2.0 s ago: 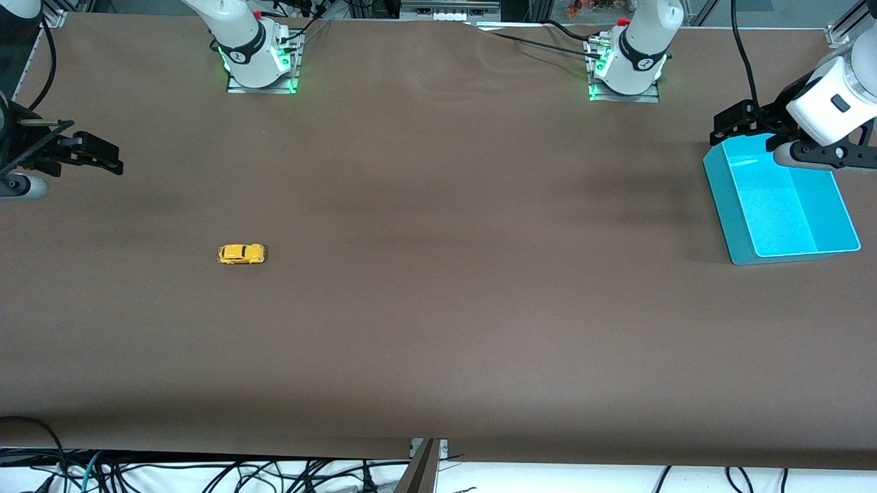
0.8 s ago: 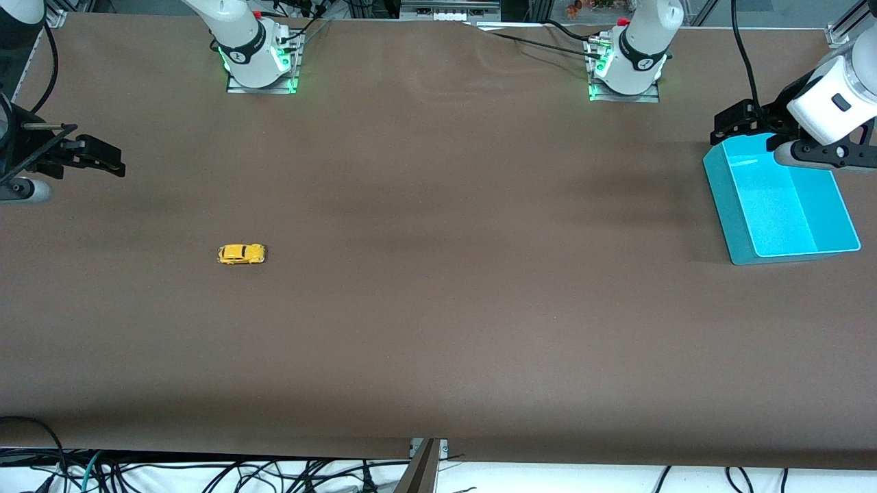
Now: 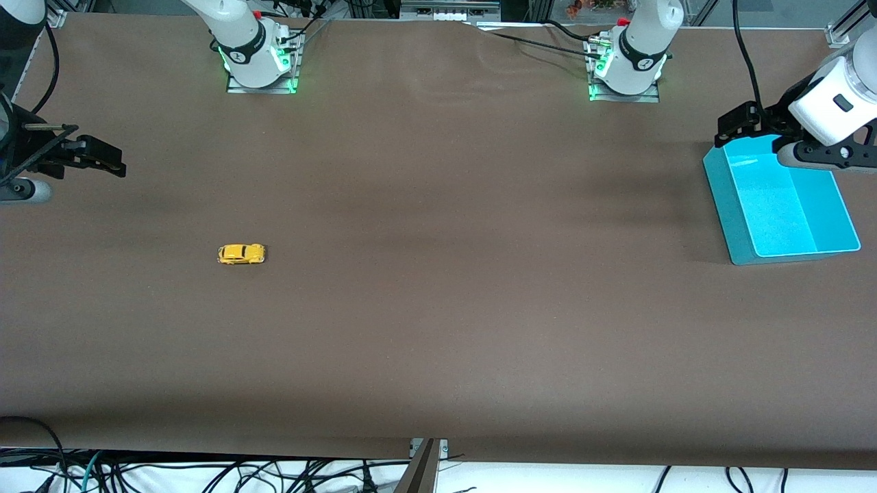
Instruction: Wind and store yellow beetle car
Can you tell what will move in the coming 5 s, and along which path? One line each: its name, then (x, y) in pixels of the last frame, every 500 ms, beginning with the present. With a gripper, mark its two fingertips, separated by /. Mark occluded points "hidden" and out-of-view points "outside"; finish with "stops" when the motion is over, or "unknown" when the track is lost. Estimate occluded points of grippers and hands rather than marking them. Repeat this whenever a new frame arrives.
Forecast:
robot's right gripper: (65, 173)/(121, 172) (74, 176)/(129, 173) (101, 177)/(156, 171) (124, 176)/(176, 168) (158, 218)/(197, 192) (200, 249)/(223, 215) (223, 259)/(236, 224) (232, 262)/(239, 228) (233, 269)/(239, 236) (236, 263)/(239, 246) (236, 262)/(239, 248)

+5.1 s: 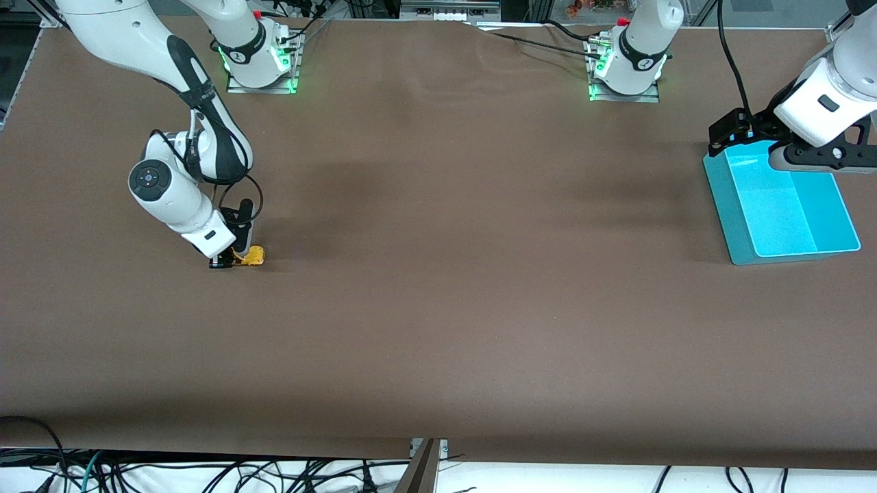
yellow beetle toy car: (243, 255) (228, 254) (181, 252) (154, 248) (183, 251) (308, 266) (526, 293) (720, 313) (837, 323) (876, 327) (876, 327)
robot's left gripper: (714, 150)/(768, 152) (708, 148)/(762, 150) (710, 146)/(764, 148) (710, 146)/(764, 148) (712, 146)/(765, 147) (715, 146)/(768, 147) (714, 152)/(765, 152) (703, 164)/(752, 164) (696, 175)/(743, 176) (715, 188)/(758, 204) (759, 207)/(790, 237)
robot's right gripper: (236, 262)/(239, 248) (226, 262)/(229, 248) (171, 257)/(175, 243) (144, 254)/(149, 240) (160, 263)/(167, 234) (147, 273)/(154, 238) (141, 279)/(155, 243) (141, 275)/(164, 239) stops

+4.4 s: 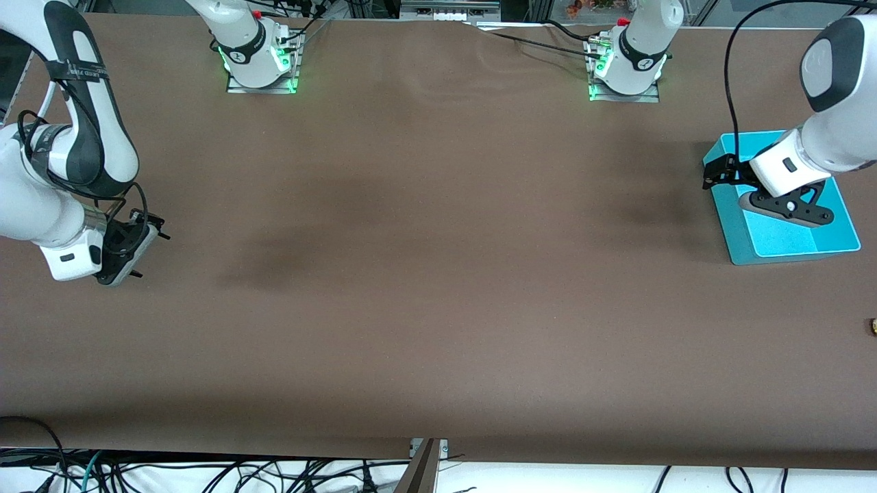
robot's left gripper: (708, 184)/(753, 197) (750, 203)/(783, 232) (805, 221)/(828, 257) (856, 240)/(872, 280) outside outside outside outside outside stops

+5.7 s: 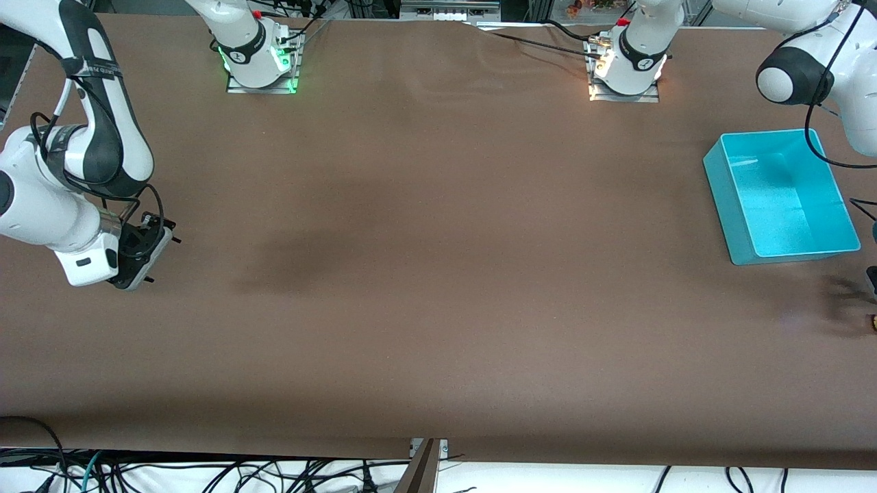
yellow beetle toy car: (876, 323) hidden hidden hidden (848, 263) (801, 210) (779, 185) (761, 174) (747, 173) stops
robot's left gripper: outside outside outside outside (848, 256)/(853, 276) (806, 191)/(814, 209) (765, 178)/(769, 194) (765, 166)/(769, 182) (742, 167)/(745, 183) (747, 167)/(753, 191) (790, 178)/(802, 210)
robot's right gripper: (151, 278)/(175, 242) (151, 278)/(175, 242) (151, 278)/(175, 242) (150, 278)/(175, 242) (150, 278)/(175, 242) (145, 282)/(171, 246) (133, 289)/(171, 261) (151, 259)/(197, 248) (122, 231)/(175, 225) (66, 216)/(123, 214) (71, 203)/(127, 201)

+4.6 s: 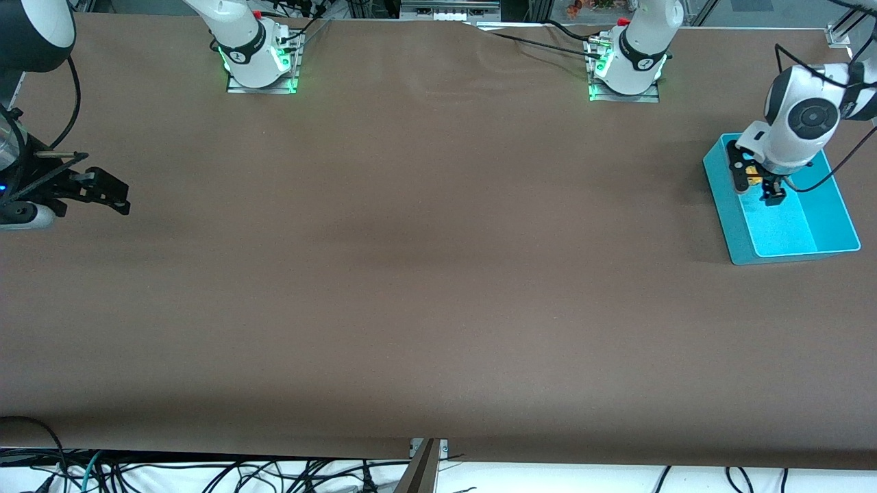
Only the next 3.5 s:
robot's left gripper: (758, 167)/(766, 197) (791, 187)/(805, 220) (753, 190)/(782, 224) (717, 173)/(760, 201) (710, 161)/(761, 176) (706, 153)/(761, 159) (720, 158)/(774, 163) (723, 148)/(777, 151)
robot's right gripper: (66, 212)/(124, 210) (67, 202)/(124, 201) (55, 201)/(111, 200) stops

